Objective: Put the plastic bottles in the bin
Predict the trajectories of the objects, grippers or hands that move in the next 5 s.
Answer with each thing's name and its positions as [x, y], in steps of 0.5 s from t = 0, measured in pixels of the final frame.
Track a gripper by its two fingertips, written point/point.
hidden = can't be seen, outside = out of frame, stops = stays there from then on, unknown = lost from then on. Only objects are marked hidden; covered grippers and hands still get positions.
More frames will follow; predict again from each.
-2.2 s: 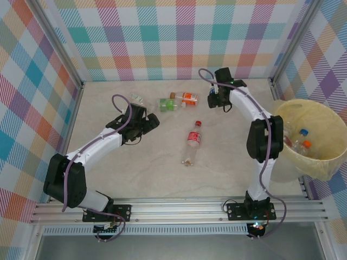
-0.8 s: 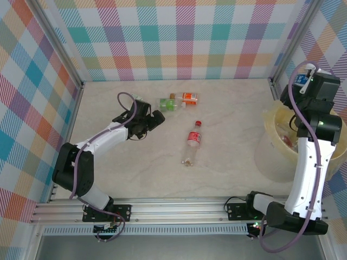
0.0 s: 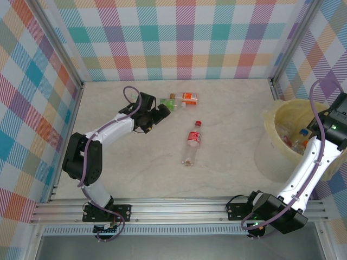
clear bottle with white label: [141, 103] [141, 103] [141, 103] [141, 103] [141, 103] [141, 103] [142, 104] [141, 105] [149, 106] [170, 106] [186, 112]
robot's left gripper: [152, 125]/[166, 114] [152, 125]/[166, 114] [151, 126]/[165, 114] [149, 124]/[162, 112] [141, 112]/[151, 98] [138, 110]/[149, 97] [138, 111]/[149, 101] [136, 113]/[144, 106] [137, 111]/[145, 106] [177, 118]/[186, 119] [187, 124]/[195, 127]
robot's right gripper: [322, 126]/[341, 136] [322, 124]/outside [314, 116]/[339, 133] [261, 91]/[278, 101] [231, 92]/[244, 96] [219, 96]/[231, 100] [209, 99]/[222, 103] [207, 100]/[220, 103] [206, 98]/[219, 104] [205, 98]/[216, 108] [199, 102]/[210, 113]

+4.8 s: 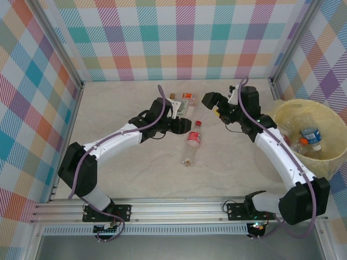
clear bottle with white label: [183, 111] [190, 114] [192, 114] [206, 112] [237, 106] [268, 100] hidden hidden hidden hidden hidden
robot's left gripper: [182, 123]/[190, 125] [190, 126]/[198, 129] [194, 126]/[201, 130] [195, 125]/[202, 129] [189, 117]/[204, 123] [173, 113]/[191, 114] [164, 117]/[182, 114] [162, 121]/[181, 117] [167, 122]/[185, 118] [167, 123]/[185, 119] [169, 127]/[187, 124]
robot's right gripper: [202, 100]/[214, 110] [196, 103]/[206, 113] [195, 106]/[201, 113] [197, 105]/[203, 111] [210, 97]/[219, 100] [255, 76]/[269, 78] [304, 88]/[322, 94] [310, 106]/[327, 111] [298, 114]/[325, 120] [293, 112]/[322, 120] [275, 103]/[298, 115]

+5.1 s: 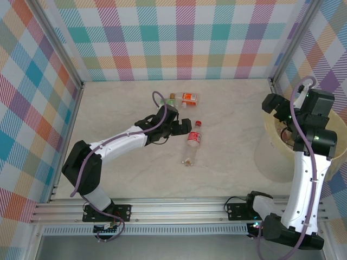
red-label cola bottle: [192, 144] [192, 144] [191, 144] [190, 144] [190, 138] [190, 123] [191, 111] [191, 110] [196, 107] [227, 95] [277, 86]
robot's left gripper: [169, 128]/[187, 125] [173, 139]/[191, 139] [182, 145]/[199, 149] [185, 147]/[194, 151] [185, 138]/[194, 141] [183, 120]/[191, 122] [188, 118]/[194, 120] [188, 117]/[195, 119] [183, 114]/[197, 117] [169, 111]/[183, 111] [167, 113]/[182, 112]
robot's right gripper: [270, 100]/[291, 111] [250, 96]/[268, 105] [245, 96]/[264, 104] [243, 97]/[262, 104] [235, 97]/[254, 104] [207, 97]/[220, 103] [186, 100]/[199, 107] [184, 98]/[193, 103] [187, 97]/[196, 101] [214, 85]/[223, 88] [274, 71]/[283, 77]

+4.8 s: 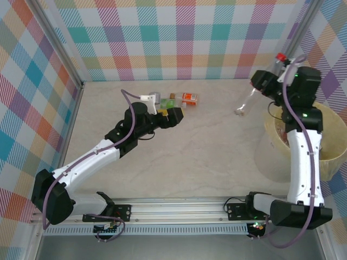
red-label cola bottle: [259, 86] [304, 86] [313, 122] [301, 129] [301, 132] stops
robot's left gripper: [167, 111]/[181, 110] [169, 114]/[184, 111] [175, 118]/[190, 112] [176, 118]/[191, 112] [176, 119]/[191, 113] [170, 119]/[186, 114] [163, 121]/[178, 112] [159, 116]/[171, 103] [160, 112]/[168, 97] [156, 110]/[162, 95] [157, 111]/[162, 100]
robot's right gripper: [254, 74]/[263, 79] [301, 74]/[312, 81] [314, 102]/[329, 110] [298, 115]/[318, 123] [286, 112]/[311, 121] [275, 103]/[299, 111] [244, 93]/[263, 100] [203, 98]/[220, 102] [210, 99]/[229, 102] [214, 101]/[233, 104] [214, 101]/[233, 105]

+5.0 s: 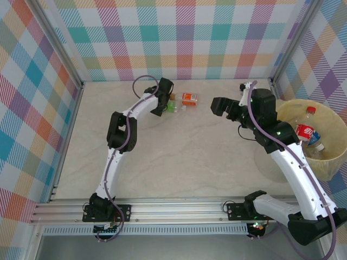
green-label bottle: [171, 106] [170, 108] [179, 111] [188, 114] [195, 114] [203, 113] [244, 112] [293, 110] [294, 116] [287, 120] [287, 120]
robot's left gripper: [157, 111]/[162, 100] [156, 105]/[164, 98] [169, 93]/[179, 89] [186, 99]/[196, 97] [190, 100]/[199, 98] [184, 100]/[199, 96] [165, 97]/[182, 90] [169, 102]/[185, 94] [169, 102]/[185, 94] [169, 105]/[186, 97] [169, 106]/[186, 97]
robot's right gripper: [214, 101]/[233, 105] [207, 110]/[224, 113] [195, 114]/[207, 119] [190, 110]/[200, 113] [189, 112]/[195, 113] [194, 114]/[201, 115] [240, 98]/[251, 100] [288, 111]/[303, 116] [291, 112]/[314, 121] [283, 111]/[309, 121] [269, 104]/[290, 115]

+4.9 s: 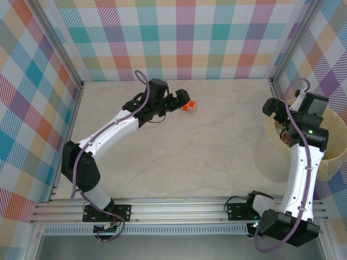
robot's left gripper: [170, 106]/[186, 97] [170, 108]/[186, 98] [169, 112]/[182, 99] [170, 109]/[182, 95] [172, 110]/[181, 95] [172, 109]/[179, 97] [172, 106]/[178, 99] [169, 103]/[175, 97] [176, 97]/[184, 93] [183, 97]/[189, 93] [183, 97]/[190, 93]
robot's right gripper: [269, 105]/[290, 115] [268, 99]/[289, 109] [233, 103]/[247, 106] [202, 105]/[219, 108] [202, 103]/[219, 107] [203, 103]/[220, 107] [202, 104]/[219, 109] [199, 112]/[215, 116] [180, 116]/[193, 119] [178, 110]/[189, 113] [180, 110]/[188, 112]

